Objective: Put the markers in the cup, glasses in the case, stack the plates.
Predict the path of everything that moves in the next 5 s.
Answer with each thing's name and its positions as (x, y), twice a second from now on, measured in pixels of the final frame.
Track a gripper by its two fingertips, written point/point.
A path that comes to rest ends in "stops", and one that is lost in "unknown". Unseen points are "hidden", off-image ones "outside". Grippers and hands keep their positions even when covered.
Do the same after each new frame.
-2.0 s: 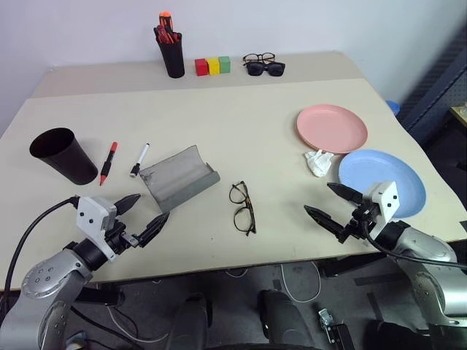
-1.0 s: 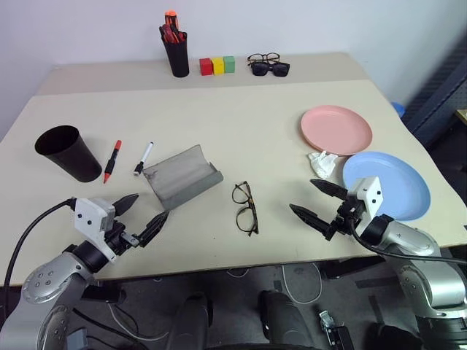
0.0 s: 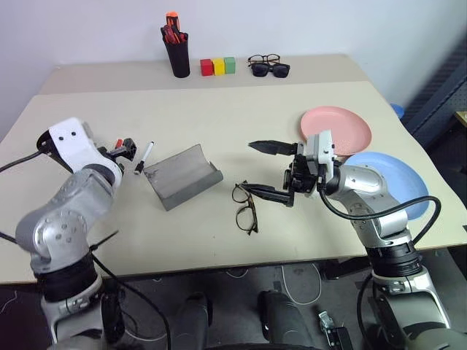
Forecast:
white marker with black cap: (144, 158) hidden hidden (165, 134) (102, 104) (10, 90) hidden hidden hidden hidden hidden
left gripper: (91, 152)/(121, 155) (117, 156)/(143, 157) (133, 162)/(146, 161) (158, 140)/(165, 140) (98, 111)/(106, 109) (10, 100)/(20, 94) (25, 103)/(44, 94) (45, 108)/(75, 97) (95, 120)/(143, 112) (98, 155)/(134, 151) (103, 157)/(134, 154)
right gripper: (248, 144)/(239, 185) (246, 141)/(236, 181) (247, 137)/(236, 176) (250, 133)/(239, 172) (245, 125)/(232, 162) (239, 120)/(225, 154) (239, 121)/(225, 156) (242, 126)/(229, 160) (246, 132)/(232, 166) (249, 136)/(235, 169) (252, 137)/(237, 168)

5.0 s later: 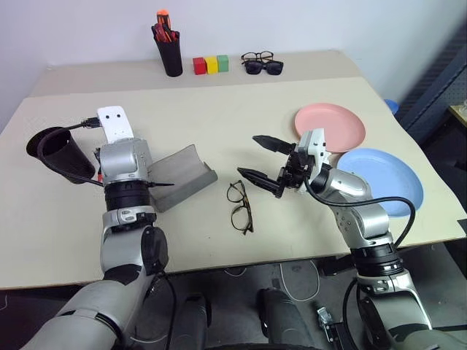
red and black marker: (106, 163) hidden hidden hidden hidden (108, 165) hidden hidden hidden (56, 50) (4, 91)
gray glasses case: (178, 178) (178, 178) (178, 178) (182, 177) (180, 178) (177, 179) (177, 179) (181, 178) (186, 178) stops
left gripper: (103, 157)/(134, 154) (101, 161)/(130, 157) (101, 164)/(126, 159) (99, 168)/(125, 155) (102, 169)/(123, 158) (107, 168)/(118, 162) (105, 168)/(112, 164) (127, 160)/(132, 158) (132, 105)/(137, 105) (57, 64)/(64, 60) (6, 101)/(14, 95)
right gripper: (252, 137)/(237, 168) (255, 137)/(239, 168) (261, 135)/(243, 165) (264, 134)/(246, 164) (264, 134)/(247, 164) (265, 134)/(247, 163) (266, 135)/(247, 164) (266, 135)/(248, 164) (271, 129)/(251, 156) (265, 124)/(249, 152) (247, 126)/(237, 162)

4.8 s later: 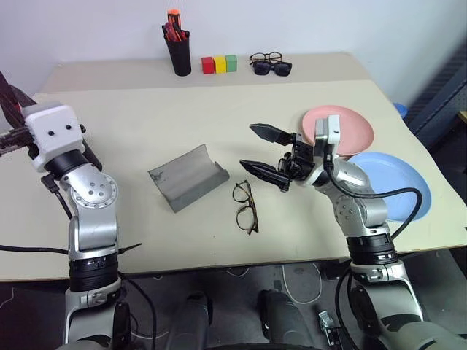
red and black marker: (3, 86) (7, 98) (18, 92) (50, 108) (126, 144) hidden hidden hidden (140, 149) (58, 56) (24, 71)
left gripper: (3, 93)/(11, 86) (11, 113)/(19, 108) (26, 115)/(33, 111) (24, 127)/(52, 119) (28, 128)/(61, 117) (125, 130)/(150, 127) (115, 147)/(136, 146) (126, 145)/(139, 144) (136, 143)/(142, 143) (59, 74)/(66, 72) (26, 87)/(34, 85)
right gripper: (250, 126)/(239, 161) (243, 125)/(233, 162) (243, 124)/(233, 160) (247, 121)/(234, 157) (251, 118)/(237, 153) (255, 116)/(240, 149) (259, 120)/(243, 152) (262, 119)/(246, 151) (266, 118)/(249, 150) (256, 125)/(246, 160) (247, 131)/(240, 170)

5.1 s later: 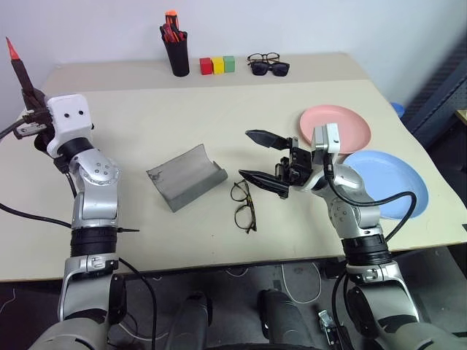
red and black marker: (22, 76) (19, 87) (18, 94) (40, 103) (57, 132) (57, 143) (54, 143) (56, 141) (60, 139) stops
gray glasses case: (187, 178) (187, 178) (187, 178) (187, 178) (187, 178) (184, 179) (184, 181) (191, 180) (205, 177) (220, 176) (230, 171)
tortoiseshell glasses: (244, 206) (244, 206) (244, 206) (245, 206) (246, 206) (242, 206) (241, 206) (242, 206) (246, 211) (251, 215) (253, 213)
left gripper: (25, 91)/(33, 89) (23, 101)/(31, 99) (21, 106)/(29, 103) (44, 109)/(56, 106) (70, 106)/(105, 97) (157, 134)/(189, 141) (186, 172)/(203, 185) (194, 188)/(202, 199) (202, 189)/(209, 199) (215, 188)/(221, 198) (226, 182)/(232, 192)
right gripper: (245, 132)/(239, 171) (242, 144)/(236, 183) (241, 147)/(236, 186) (243, 147)/(237, 185) (251, 148)/(243, 182) (275, 157)/(263, 189) (288, 164)/(273, 193) (293, 166)/(276, 193) (295, 164)/(278, 192) stops

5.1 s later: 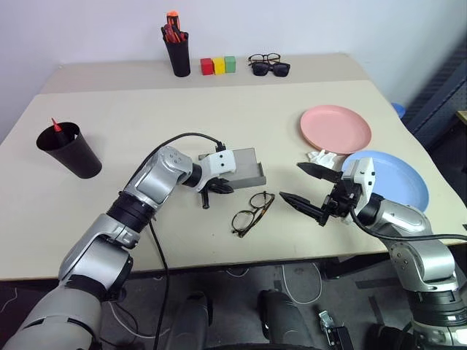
red and black marker: (63, 139) (63, 138) (62, 139) (62, 139) (57, 141) (57, 141) (57, 141) (57, 141) (56, 141) stops
gray glasses case: (232, 170) (233, 172) (233, 174) (229, 174) (225, 175) stops
left gripper: (228, 181)/(234, 190) (229, 182)/(235, 192) (230, 185)/(235, 195) (227, 185)/(233, 202) (225, 168)/(233, 192) (192, 196)/(203, 216) (185, 197)/(196, 217) (186, 198)/(197, 217) (185, 201)/(197, 219) (185, 203)/(196, 221) (184, 204)/(196, 222)
right gripper: (297, 164)/(279, 192) (297, 168)/(280, 198) (296, 170)/(280, 201) (290, 179)/(277, 211) (282, 184)/(271, 217) (274, 175)/(263, 206) (264, 183)/(256, 216) (266, 180)/(254, 207) (265, 190)/(252, 207) (257, 200)/(254, 213) (249, 209)/(256, 218)

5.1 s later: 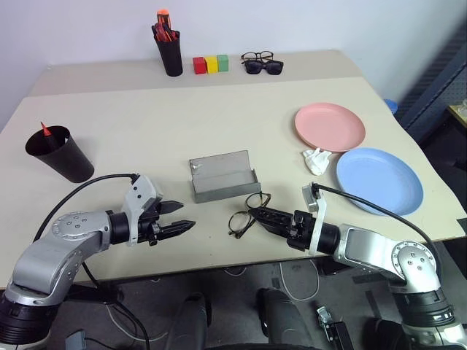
tortoiseshell glasses: (250, 214) (248, 214) (246, 214) (243, 211) (243, 211) (243, 211) (243, 211) (243, 211) (243, 211) (240, 208) (236, 205)
left gripper: (184, 205)/(196, 222) (183, 205)/(196, 223) (182, 206)/(195, 223) (182, 206)/(195, 223) (184, 206)/(197, 222) (189, 206)/(202, 222) (195, 206)/(207, 222) (197, 203)/(209, 219) (196, 202)/(208, 218) (192, 202)/(205, 218) (188, 202)/(202, 218)
right gripper: (247, 211)/(256, 219) (245, 208)/(253, 217) (245, 207)/(251, 215) (245, 211)/(249, 216) (244, 212)/(249, 217) (245, 201)/(255, 211) (247, 191)/(261, 206) (242, 192)/(258, 208) (235, 193)/(249, 210) (232, 196)/(242, 208) (233, 200)/(238, 206)

